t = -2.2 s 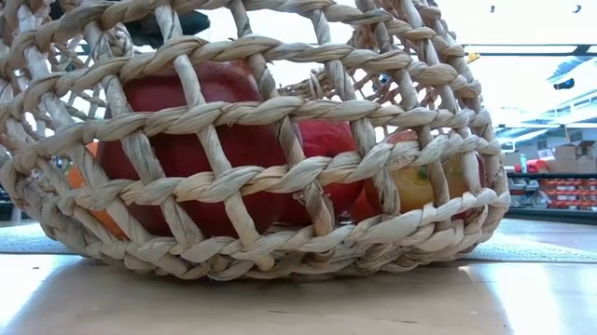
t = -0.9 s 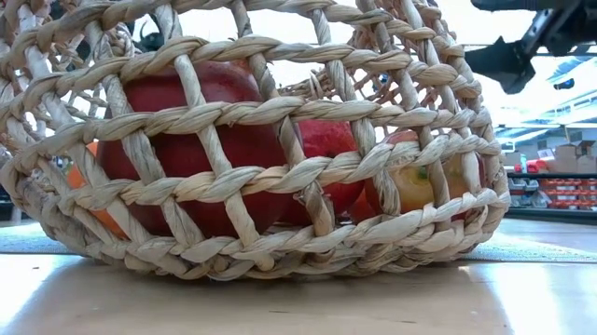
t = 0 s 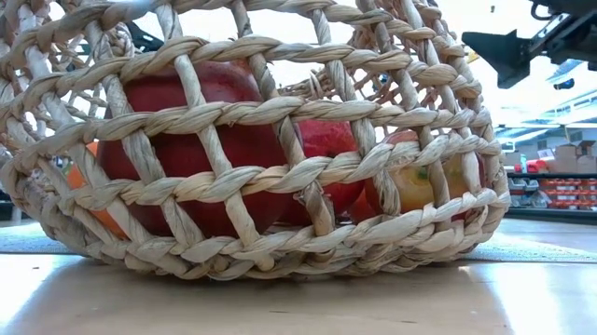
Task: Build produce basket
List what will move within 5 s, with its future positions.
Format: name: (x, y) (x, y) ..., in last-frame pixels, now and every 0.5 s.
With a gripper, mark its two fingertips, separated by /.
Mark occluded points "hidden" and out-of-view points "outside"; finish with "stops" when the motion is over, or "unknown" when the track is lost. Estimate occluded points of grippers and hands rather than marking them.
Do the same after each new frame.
robot's left gripper: (198, 165)/(208, 164) (195, 186)/(210, 188) (191, 190)/(202, 195) (165, 192)/(173, 199) (152, 188)/(159, 193) (159, 179)/(168, 185) (183, 189)/(197, 192) (166, 201)/(181, 205) (166, 204)/(177, 207) (167, 201)/(177, 204) (171, 199)/(181, 203)
robot's right gripper: outside/(460, 40) (475, 5)/(454, 40) (470, 0)/(453, 39) outside/(455, 33) (465, 33)/(452, 57) stops

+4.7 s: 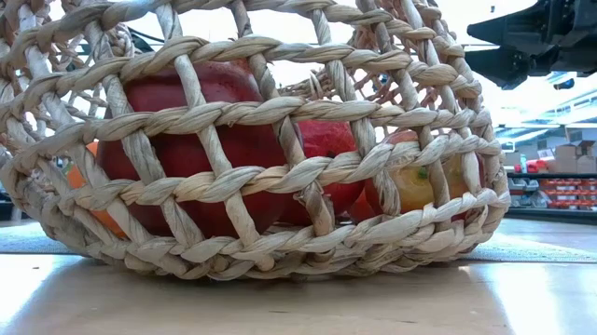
green fruit: hidden hidden hidden hidden hidden hidden (237, 14) (243, 2) hidden hidden hidden
robot's left gripper: (167, 200)/(178, 203) (180, 196)/(190, 199) (207, 164)/(217, 162) (230, 128)/(239, 116) (251, 72)/(253, 47) (257, 35)/(252, 2) (258, 20)/outside outside outside outside outside

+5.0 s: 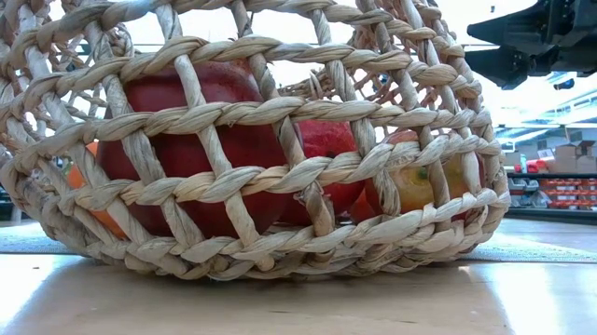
green fruit: hidden (256, 6) (235, 49) (266, 82) hidden hidden hidden hidden hidden hidden hidden
robot's left gripper: outside outside (266, 37)/(252, 12) (268, 68)/(245, 36) (283, 74)/(289, 49) (251, 141)/(272, 127) (255, 165)/(278, 163) (247, 183)/(269, 189) (245, 192)/(269, 192) (240, 194)/(257, 196) (238, 213)/(257, 218)

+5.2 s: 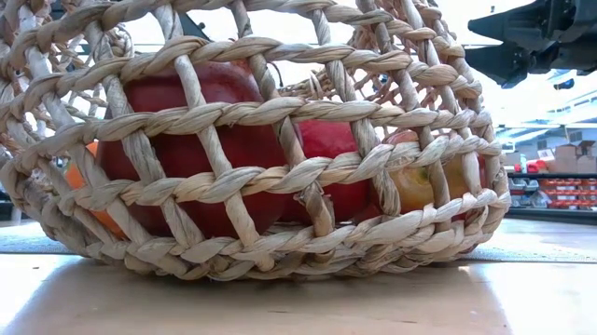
red-yellow apple: hidden hidden (279, 44) (271, 1) hidden (265, 3) (266, 11) (265, 12) (274, 12) (276, 16) (276, 21)
robot's left gripper: (240, 211)/(257, 216) (246, 194)/(260, 197) (270, 89)/(282, 71) (280, 9)/outside outside (282, 6)/(251, 1) (286, 1)/(246, 38) outside/(250, 42) (281, 27)/(257, 21) (260, 45)/(280, 1) (252, 45)/(288, 2)

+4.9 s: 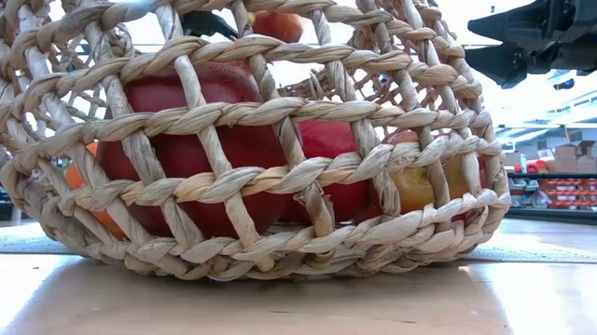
red-yellow apple: (276, 22) (277, 15) (279, 14) (290, 34) (303, 73) (335, 99) (360, 119) stops
robot's left gripper: (252, 45)/(288, 2) (266, 41)/(277, 1) (280, 30)/(264, 14) (302, 34)/(258, 56) (300, 86)/(265, 93) (298, 54)/(274, 66) (269, 62)/(266, 63) (253, 119)/(272, 113) (290, 169)/(294, 170) (330, 152)/(330, 147) (354, 168)/(357, 159)

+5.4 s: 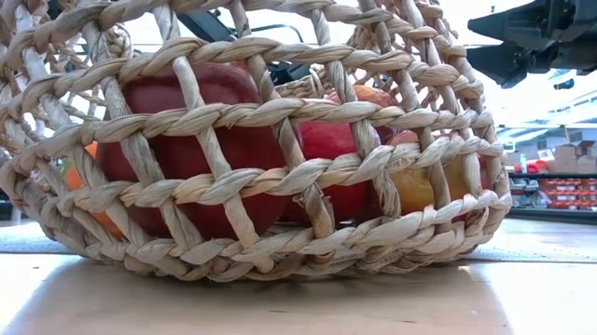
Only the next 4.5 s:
robot's left gripper: (346, 183)/(346, 179) (332, 197)/(333, 206) (334, 195)/(336, 209) (333, 200)/(334, 206) (333, 201)/(334, 202) (334, 193)/(334, 193) (336, 168)/(336, 168) (351, 154)/(361, 153) (339, 184)/(350, 192) (316, 205)/(317, 212)

